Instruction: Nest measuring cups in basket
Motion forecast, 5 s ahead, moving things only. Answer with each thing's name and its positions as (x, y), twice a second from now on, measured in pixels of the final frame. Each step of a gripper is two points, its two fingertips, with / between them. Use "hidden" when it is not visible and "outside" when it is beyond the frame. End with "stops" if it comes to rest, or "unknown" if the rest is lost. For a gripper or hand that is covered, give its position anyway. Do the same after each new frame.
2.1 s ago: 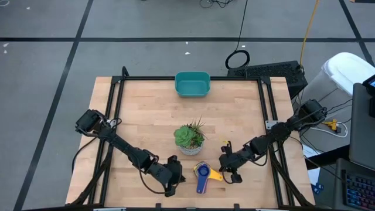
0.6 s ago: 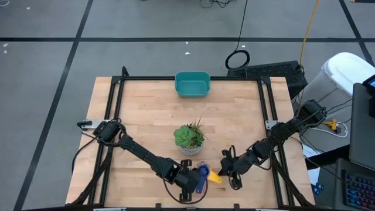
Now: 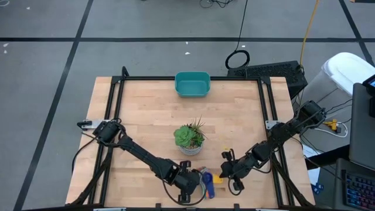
robot's left gripper: (193, 183)/(193, 185) (193, 183)/(193, 185) (192, 185)/(192, 187) (192, 194)/(192, 196) (195, 198)/(194, 200) (194, 194)/(193, 196) (193, 193)/(193, 195) (194, 194)/(194, 196) (194, 194)/(194, 196) (194, 196)/(193, 198) (191, 196)/(191, 198)
robot's right gripper: (219, 178)/(219, 178) (220, 174)/(220, 174) (221, 165)/(221, 165) (218, 166)/(218, 166) (216, 167)/(216, 167) (211, 181)/(211, 181) (205, 180)/(205, 180) (202, 178)/(202, 178) (199, 179)/(199, 179) (201, 177)/(201, 177) (211, 166)/(211, 166)

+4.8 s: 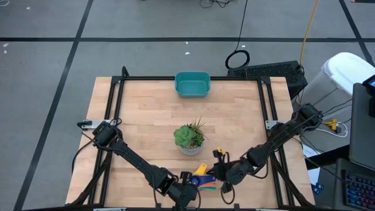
robot's left gripper: (192, 197)/(192, 199) (191, 196)/(190, 198) (192, 196)/(192, 198) (193, 195)/(193, 197) (191, 191)/(191, 193) (187, 184)/(186, 186) (188, 195)/(188, 197) (191, 195)/(191, 197) (192, 194)/(191, 196) (192, 194)/(191, 196) (186, 192)/(186, 194)
robot's right gripper: (206, 173)/(206, 173) (215, 166)/(215, 166) (211, 172)/(211, 172) (210, 181)/(210, 181) (211, 186)/(211, 186) (210, 188)/(210, 188) (212, 170)/(212, 170) (211, 165)/(211, 165) (210, 166)/(210, 166) (210, 167)/(210, 167) (215, 174)/(215, 174)

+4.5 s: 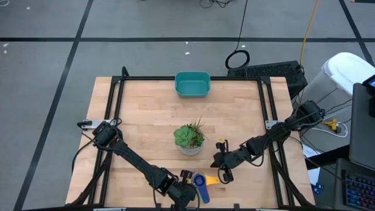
robot's left gripper: (192, 194)/(191, 196) (186, 192)/(186, 194) (188, 194)/(188, 196) (191, 191)/(191, 193) (190, 194)/(190, 194) (193, 195)/(193, 195) (196, 195)/(196, 195) (200, 194)/(199, 194) (201, 195)/(201, 195) stops
robot's right gripper: (210, 167)/(210, 167) (215, 174)/(215, 174) (214, 172)/(214, 172) (214, 172)/(214, 172) (214, 172)/(214, 172) (214, 173)/(214, 173) (214, 176)/(214, 176) (210, 185)/(210, 185) (207, 187)/(207, 187) stops

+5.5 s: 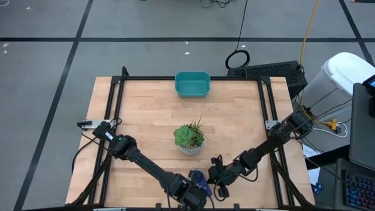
robot's left gripper: (196, 194)/(196, 194) (184, 185)/(184, 186) (185, 176)/(185, 176) (182, 173)/(182, 174) (184, 178)/(184, 178) (185, 198)/(185, 198) (170, 174)/(170, 174) (168, 160)/(168, 160) (164, 148)/(164, 148) (165, 142)/(165, 143) (164, 139)/(163, 141)
robot's right gripper: (206, 183)/(206, 183) (212, 175)/(212, 175) (213, 174)/(213, 174) (210, 174)/(210, 174) (216, 174)/(215, 169) (219, 185)/(217, 179) (226, 189)/(226, 183) (213, 198)/(214, 192) (211, 186)/(215, 181) (202, 192)/(207, 188) (205, 197)/(209, 191)

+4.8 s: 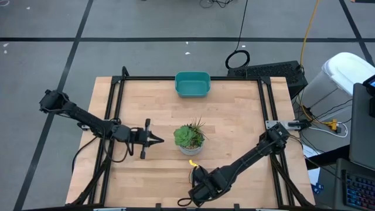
robot's right gripper: (205, 192)/(209, 188) (202, 198)/(205, 192) (207, 190)/(213, 181) (204, 196)/(214, 185) (201, 198)/(211, 188) (201, 194)/(211, 184) (202, 192)/(210, 185) (202, 190)/(207, 186) (202, 189)/(206, 185) (202, 189)/(206, 185) (200, 189)/(203, 185)

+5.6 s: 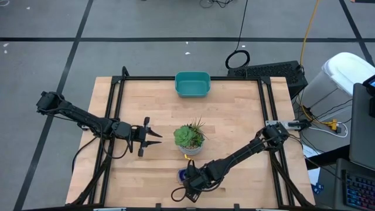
colorful nested measuring cups: (190, 178) (190, 176) (190, 175) (189, 174) (189, 173) (188, 172) (187, 172) (186, 171) (186, 171) (186, 170) (188, 167)
robot's right gripper: (193, 189)/(196, 184) (195, 185)/(199, 179) (194, 183)/(200, 174) (193, 182)/(198, 172) (193, 179)/(197, 171) (194, 177)/(196, 172) (193, 177)/(195, 172) (193, 177)/(195, 172) (192, 177)/(194, 172) (192, 178)/(194, 174) (193, 178)/(193, 177)

